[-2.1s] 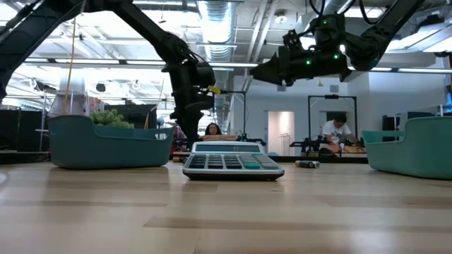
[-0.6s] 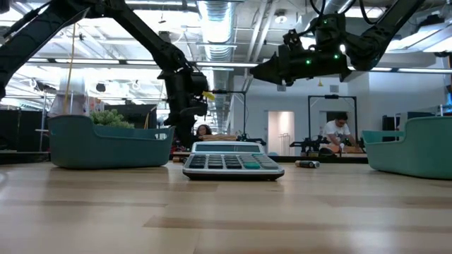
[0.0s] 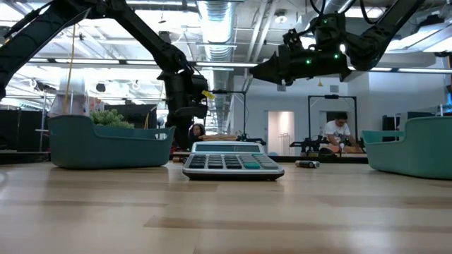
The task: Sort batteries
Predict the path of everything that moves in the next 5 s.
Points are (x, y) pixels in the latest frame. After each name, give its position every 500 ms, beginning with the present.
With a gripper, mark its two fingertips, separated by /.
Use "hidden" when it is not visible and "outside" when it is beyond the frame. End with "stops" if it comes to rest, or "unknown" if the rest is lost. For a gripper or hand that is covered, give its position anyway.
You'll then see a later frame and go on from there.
black and copper battery: (180, 159) (180, 159) (180, 159) (179, 159) (179, 152) (219, 122) (283, 91) (323, 95) (356, 109) (389, 122) hidden
robot's left gripper: (181, 150)/(183, 149) (176, 158)/(177, 158) (175, 165)/(175, 165) (177, 165)/(177, 165) (177, 157)/(177, 157) (212, 125)/(212, 125) (281, 96)/(281, 95) (354, 99)/(355, 98) (400, 115)/(402, 114) (395, 120)/(402, 117) (386, 88)/(392, 83)
robot's right gripper: (249, 71)/(253, 76) (249, 72)/(253, 77) (249, 72)/(253, 77) (249, 72)/(253, 77) (253, 66)/(257, 71) (267, 28)/(269, 35) outside outside outside outside outside

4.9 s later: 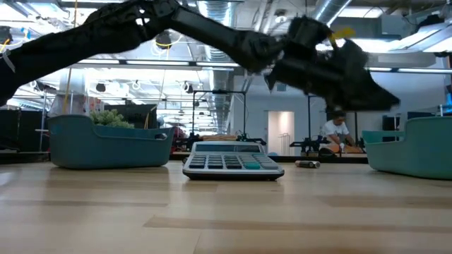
robot's left gripper: (393, 103)/(400, 98) (339, 87)/(341, 86) (255, 97)/(256, 96) (210, 119)/(213, 119) (206, 119)/(210, 119) (199, 118)/(202, 118) (192, 122)/(194, 122) (191, 114)/(194, 114) (194, 102)/(197, 101) (174, 75)/(177, 72) (159, 75)/(161, 72)
robot's right gripper: outside outside outside (303, 14)/(303, 25) (285, 58)/(288, 66) (245, 89)/(250, 91) (227, 106)/(232, 108) (224, 119)/(229, 119) (228, 124)/(229, 123) (204, 138)/(205, 137) (195, 145)/(195, 144)

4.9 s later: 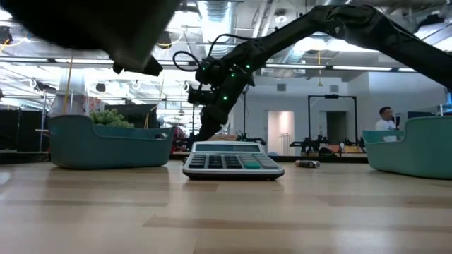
robot's left gripper: (160, 74)/(162, 71) (156, 64)/(158, 60) (155, 58)/(156, 54) (154, 59)/(155, 55) (153, 61)/(154, 58) (153, 61)/(154, 57) (153, 77)/(155, 75) (170, 107)/(173, 107) (181, 119)/(182, 120) (189, 132)/(191, 132) (179, 140)/(182, 140)
robot's right gripper: (196, 145)/(196, 144) (193, 143)/(193, 141) (191, 134)/(193, 136) (213, 145)/(210, 148) (207, 140)/(212, 145) (191, 139)/(204, 143) (185, 106)/(196, 110) (199, 77)/(209, 82) (222, 107)/(223, 106) (224, 124)/(221, 121) (228, 148)/(222, 145)

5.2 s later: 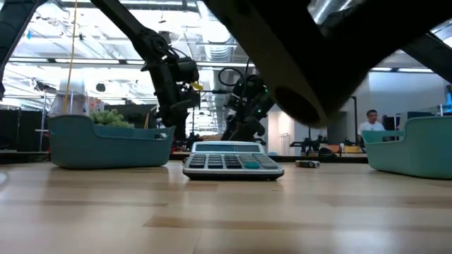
gray battery: hidden hidden hidden hidden hidden hidden hidden hidden hidden (275, 161) (250, 140)
robot's left gripper: (179, 142)/(182, 142) (177, 154)/(180, 154) (176, 163)/(179, 163) (179, 165)/(183, 165) (189, 164)/(193, 164) (193, 146)/(197, 146) (185, 110)/(187, 109) (171, 98)/(174, 97) (176, 98)/(178, 96) (179, 95)/(181, 94) (176, 70)/(178, 69)
robot's right gripper: (225, 148)/(219, 145) (224, 144)/(220, 141) (224, 143)/(220, 141) (224, 143)/(220, 141) (228, 149)/(221, 146) (238, 154)/(228, 154) (245, 154)/(236, 152) (264, 158)/(252, 156) (272, 172)/(257, 165) (278, 174)/(276, 173) (254, 135)/(254, 135)

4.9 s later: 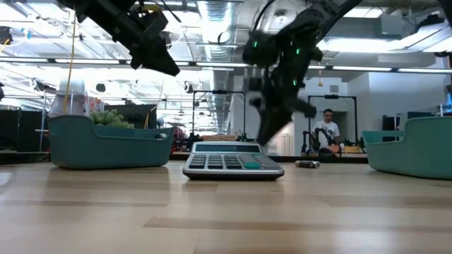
gray battery: (263, 148) (196, 109) (141, 86) hidden hidden hidden hidden hidden hidden hidden hidden
robot's left gripper: (177, 75)/(179, 73) (167, 44)/(169, 43) (160, 35)/(162, 33) (157, 38)/(160, 36) (171, 67)/(174, 66) (213, 100)/(215, 99) (267, 120)/(270, 118) (298, 147)/(306, 145) (297, 160)/(308, 159) (296, 165)/(307, 164) (296, 167)/(304, 169)
robot's right gripper: (264, 148)/(263, 148) (192, 79)/(192, 79) (138, 74)/(139, 76) (138, 69)/(143, 76) (206, 75)/(210, 80) (271, 46)/(275, 50) (304, 43)/(309, 46) (315, 39)/(319, 43) stops

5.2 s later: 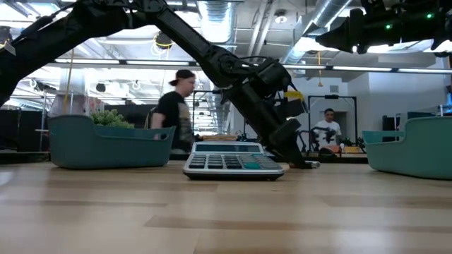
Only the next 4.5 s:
black and copper battery: (302, 165) (307, 165) (307, 165) (344, 127) (385, 106) (408, 116) hidden hidden hidden hidden
silver battery: (310, 164) (314, 164) (319, 164) stops
robot's left gripper: (297, 168)/(303, 170) (297, 170)/(299, 170) (298, 170)/(300, 170) (334, 116)/(335, 115) (377, 110)/(378, 109) (391, 120)/(399, 116) (355, 74)/(360, 68) (282, 63)/(285, 60) (270, 65)/(273, 61) (265, 24)/(266, 19)
robot's right gripper: (315, 41)/(319, 44) (315, 40)/(319, 44) (315, 40)/(319, 44) (320, 31)/(324, 35) outside outside outside outside/(339, 3) (398, 24)/(375, 48) outside

